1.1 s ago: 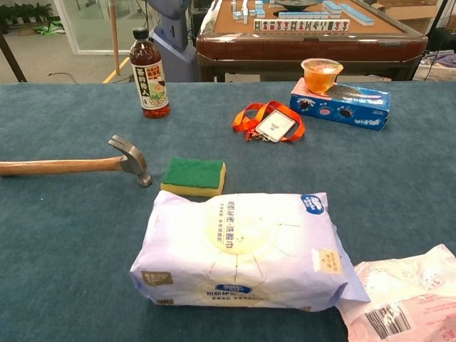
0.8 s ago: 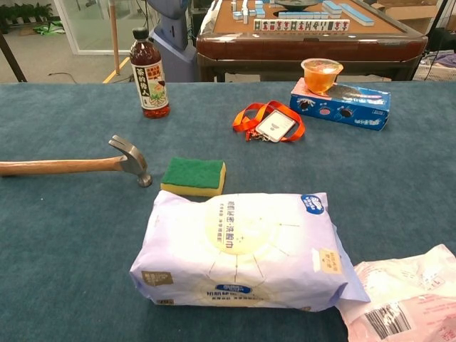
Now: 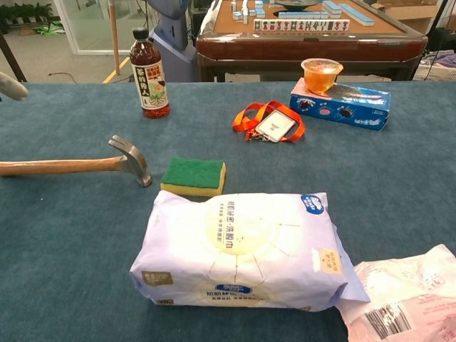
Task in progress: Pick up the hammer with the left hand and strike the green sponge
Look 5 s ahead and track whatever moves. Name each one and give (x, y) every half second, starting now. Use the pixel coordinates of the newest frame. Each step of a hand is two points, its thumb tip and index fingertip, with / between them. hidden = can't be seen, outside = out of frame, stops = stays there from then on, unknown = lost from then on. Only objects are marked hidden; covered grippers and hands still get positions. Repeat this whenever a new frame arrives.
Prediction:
claw hammer with wooden handle: (77, 165) (77, 165) (77, 165) (77, 165) (77, 165) (77, 164) (79, 160) (81, 150) (95, 125) (112, 106) (103, 92)
green and yellow sponge: (193, 177) (193, 177) (193, 177) (193, 177) (193, 177) (193, 177) (193, 177) (193, 177) (199, 174) (214, 170) (199, 177)
left robot hand: (0, 134)/(26, 95) (56, 156)/(82, 126) (76, 174)/(96, 150) (84, 176)/(97, 160) (87, 173)/(97, 161) (89, 171)/(96, 161) (92, 166)/(98, 157) (97, 156)/(102, 148) (116, 133)/(121, 127) (131, 115)/(139, 103) (124, 100)/(133, 90)

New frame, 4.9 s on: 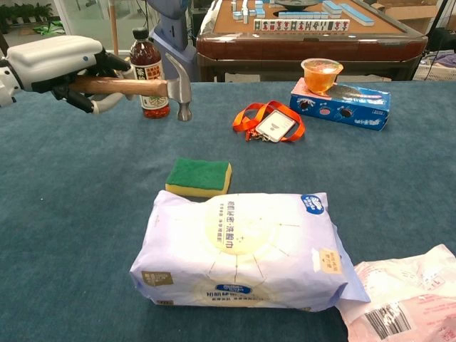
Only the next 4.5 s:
claw hammer with wooden handle: (100, 86) (115, 116) (133, 120) (124, 116) (119, 120) (122, 133) (103, 126) (81, 132) (78, 166) (78, 169)
left robot hand: (121, 94)/(130, 83) (133, 126)/(145, 116) (155, 131)/(166, 122) (147, 128)/(159, 118) (143, 132)/(153, 123) (144, 144)/(153, 136) (126, 135)/(134, 127) (98, 133)/(108, 118) (69, 129)/(91, 80) (0, 107)/(5, 54)

